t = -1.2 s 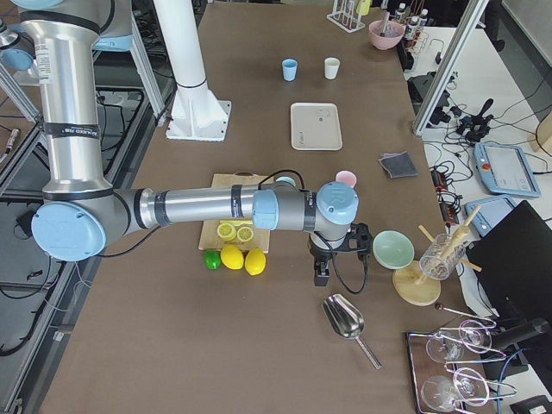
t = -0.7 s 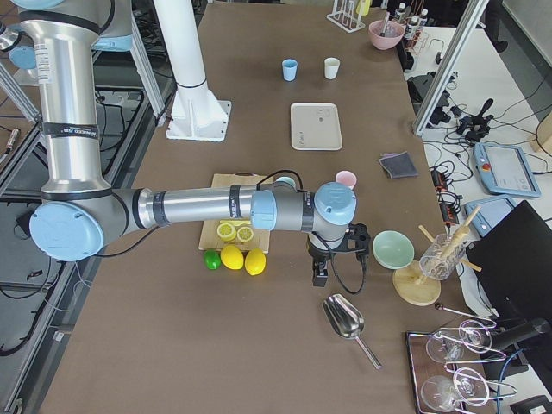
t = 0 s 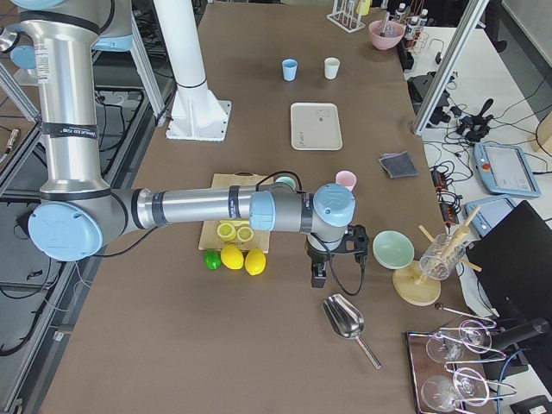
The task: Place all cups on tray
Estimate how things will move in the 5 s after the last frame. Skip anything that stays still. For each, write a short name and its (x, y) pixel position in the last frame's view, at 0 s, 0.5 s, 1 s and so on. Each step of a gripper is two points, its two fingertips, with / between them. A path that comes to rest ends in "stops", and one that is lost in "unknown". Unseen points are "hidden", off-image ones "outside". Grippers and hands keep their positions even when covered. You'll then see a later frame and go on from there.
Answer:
robot's left gripper: outside outside outside outside outside outside outside/(320, 2) (325, 3)/(322, 10) (322, 12)/(320, 19) stops
robot's right gripper: (314, 251)/(314, 281) (314, 252)/(314, 282) (313, 252)/(313, 282) (313, 252)/(313, 282) (314, 248)/(314, 278) (320, 237)/(322, 267) (323, 225)/(325, 254) (324, 212)/(327, 239) (321, 189)/(323, 213) (302, 170)/(303, 192) (290, 175)/(291, 195)

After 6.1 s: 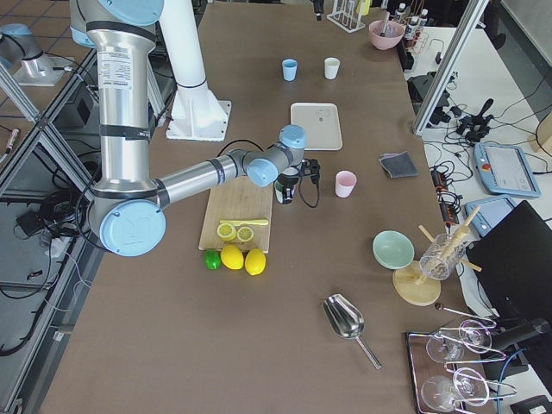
green cup: (284, 190) (291, 177) (297, 164) (303, 151) (306, 135) (309, 120) (309, 119) (308, 124) (307, 129) stops
blue cup: (290, 70) (290, 70) (290, 70) (290, 70) (290, 70) (290, 70) (292, 69) (294, 68) (297, 68) (299, 73) (302, 81)
robot's left gripper: (322, 13)/(319, 19) (320, 17)/(317, 23) (312, 31)/(309, 37) (302, 45)/(298, 50) (298, 50)/(293, 56) (295, 56)/(290, 62) (294, 63)/(292, 65) (293, 61)/(293, 61) (297, 61)/(297, 61) (302, 63)/(302, 63) (303, 75)/(303, 76)
robot's right gripper: (284, 193)/(285, 202) (287, 188)/(287, 189) (297, 170)/(297, 171) (306, 153)/(307, 154) (310, 134)/(310, 134) (312, 124)/(312, 125) (312, 124)/(312, 125) (309, 126)/(309, 126) (306, 131)/(306, 132) (306, 138)/(306, 138) (316, 125)/(314, 137)

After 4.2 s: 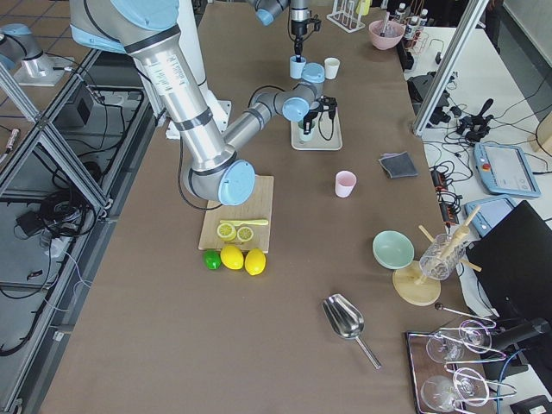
pink cup: (345, 184) (345, 184) (345, 184) (345, 184) (345, 184) (345, 184) (345, 184) (345, 184) (346, 178) (349, 168) (352, 157)
blue cup: (298, 67) (300, 75) (303, 84) (304, 94) (304, 105) stops
robot's left gripper: (299, 61)/(299, 61) (303, 65)/(303, 66) (304, 80)/(304, 80) (306, 91)/(306, 92) (304, 98)/(304, 99) (304, 96)/(304, 101) (306, 84)/(305, 92) (312, 66)/(310, 74) (319, 55)/(316, 63) (330, 39)/(327, 47) (335, 36)/(329, 45)
robot's right gripper: (306, 134)/(306, 134) (308, 136)/(308, 140) (321, 119)/(318, 136) (337, 120)/(333, 139) (350, 143)/(347, 162) (355, 165)/(353, 185) (357, 181)/(355, 201) (349, 180)/(348, 199) (341, 186)/(341, 202) (344, 187)/(344, 190) (352, 170)/(352, 171)

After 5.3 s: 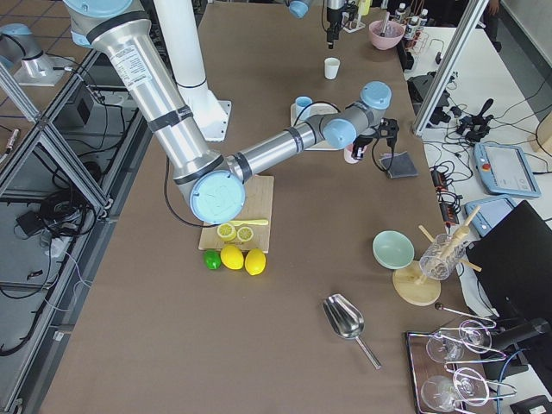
pink cup: (354, 151) (351, 142) (349, 133) (347, 126) (342, 126) (337, 126) (333, 129) stops
cream cup: (331, 68) (331, 68) (331, 68) (331, 68) hidden hidden hidden (336, 76) hidden hidden (319, 107)
robot's left gripper: (336, 39)/(330, 47) (338, 45)/(333, 54) (336, 50)/(333, 58) (332, 60)/(330, 65) (333, 64)/(333, 64) (343, 60)/(343, 61) (344, 63)/(344, 63) (334, 79)/(334, 79) (320, 95)/(320, 96) (317, 100)/(317, 102) (335, 77)/(335, 86)
robot's right gripper: (354, 155)/(354, 156) (356, 133)/(356, 134) (353, 129)/(353, 129) (344, 129)/(343, 129) (342, 127)/(342, 127) (336, 128)/(336, 128) (331, 133)/(331, 133) (341, 119)/(338, 132) (357, 114)/(354, 132) (363, 122)/(360, 141) (368, 133)/(366, 154)

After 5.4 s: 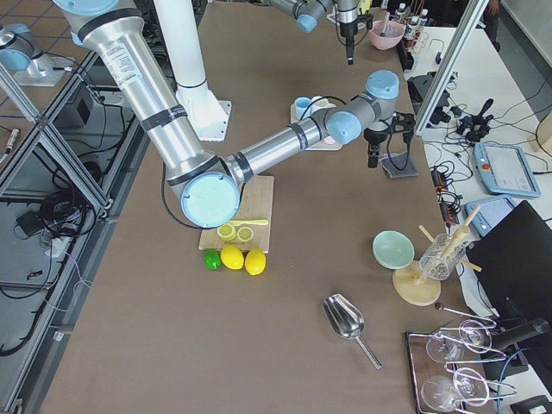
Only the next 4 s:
robot's left gripper: (355, 46)/(354, 54) (351, 29)/(348, 37) (343, 12)/(339, 20) outside outside stops
robot's right gripper: (374, 149)/(372, 172) (367, 174)/(365, 197) (344, 215)/(343, 242) (315, 256)/(316, 287) (299, 275)/(299, 308) (301, 273)/(301, 305) stops

